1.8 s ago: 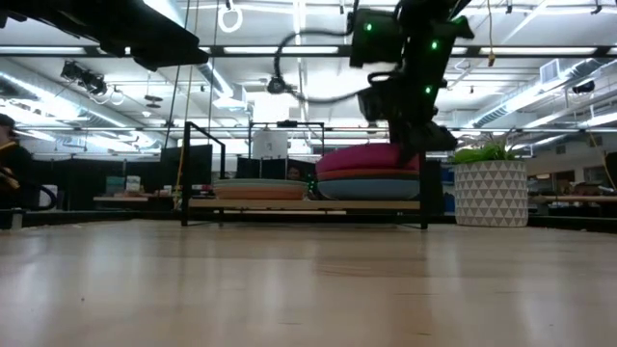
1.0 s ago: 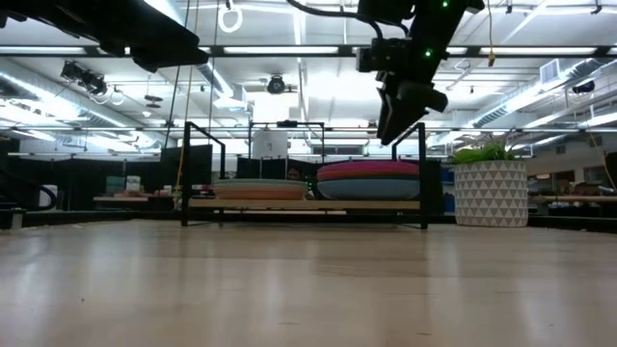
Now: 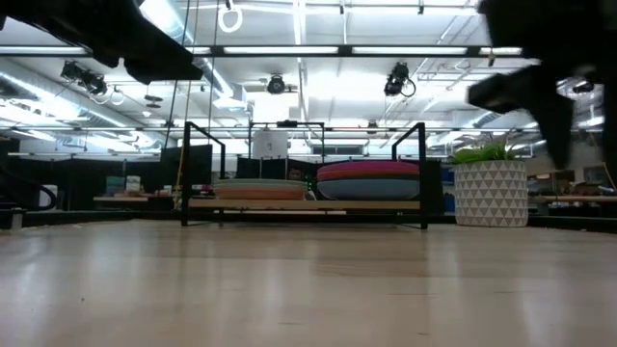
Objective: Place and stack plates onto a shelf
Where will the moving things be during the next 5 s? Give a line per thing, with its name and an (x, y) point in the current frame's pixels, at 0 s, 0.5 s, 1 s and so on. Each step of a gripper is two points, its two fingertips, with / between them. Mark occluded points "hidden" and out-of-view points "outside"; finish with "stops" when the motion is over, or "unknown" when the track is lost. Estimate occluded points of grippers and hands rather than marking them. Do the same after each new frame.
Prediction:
peach plate: hidden hidden hidden (606, 227) (551, 154) (497, 120) (477, 104) (458, 99) (446, 82) (434, 82) (407, 83)
robot's left gripper: (203, 74)/(194, 59) (203, 74)/(194, 59) (210, 58)/(196, 39) (252, 98)/(239, 108) (293, 106)/(273, 136) (346, 95)/(329, 137) (362, 97)/(344, 138) (363, 96)/(351, 124) (362, 102)/(355, 117) (355, 114)/(350, 125) (351, 111)/(346, 122)
robot's right gripper: (604, 166)/(564, 171) outside outside (574, 240)/(573, 240) (484, 195)/(484, 195) (441, 180)/(441, 180) (422, 169)/(422, 169) (412, 165)/(412, 165) (406, 161)/(405, 163) (404, 163)/(403, 169) (417, 115)/(415, 125)

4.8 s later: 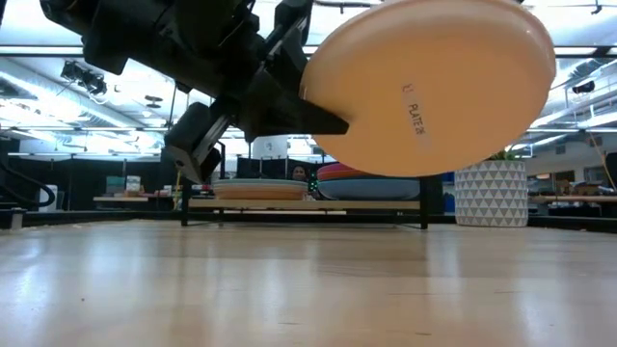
peach plate: (427, 86) (378, 78) (329, 70) (306, 82) (300, 107) (287, 135) (273, 153) (261, 163) (260, 178) stops
robot's left gripper: (355, 115)/(350, 126) (330, 97)/(325, 106) (286, 66)/(282, 73) (273, 105)/(271, 111) (293, 98)/(294, 101) (285, 137)/(285, 141) (264, 151)/(264, 155) (258, 160)/(258, 164) (261, 162)/(260, 173) (306, 149)/(305, 148) (311, 117)/(309, 115)
robot's right gripper: (404, 139)/(402, 148) (431, 65)/(428, 76) (447, 57)/(443, 66) (458, 86)/(453, 94) (458, 92)/(453, 99) (458, 97)/(452, 103) (459, 95)/(453, 101) (459, 95)/(453, 101) (458, 103)/(452, 108) (465, 113)/(458, 117) (463, 118)/(459, 119)

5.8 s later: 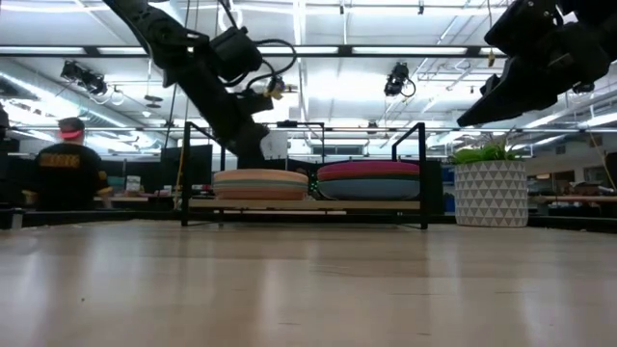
robot's left gripper: (264, 168)/(268, 170) (264, 165)/(268, 168) (266, 76)/(266, 73) (202, 101)/(200, 97) (175, 117)/(171, 112) (171, 121)/(165, 116) (166, 105)/(159, 100) stops
robot's right gripper: (462, 121)/(459, 124) (461, 119)/(457, 121) (463, 74)/(460, 76) (469, 89)/(467, 91) (481, 90)/(481, 92) (485, 103)/(484, 105) (489, 65)/(489, 67) (488, 94)/(487, 96) stops

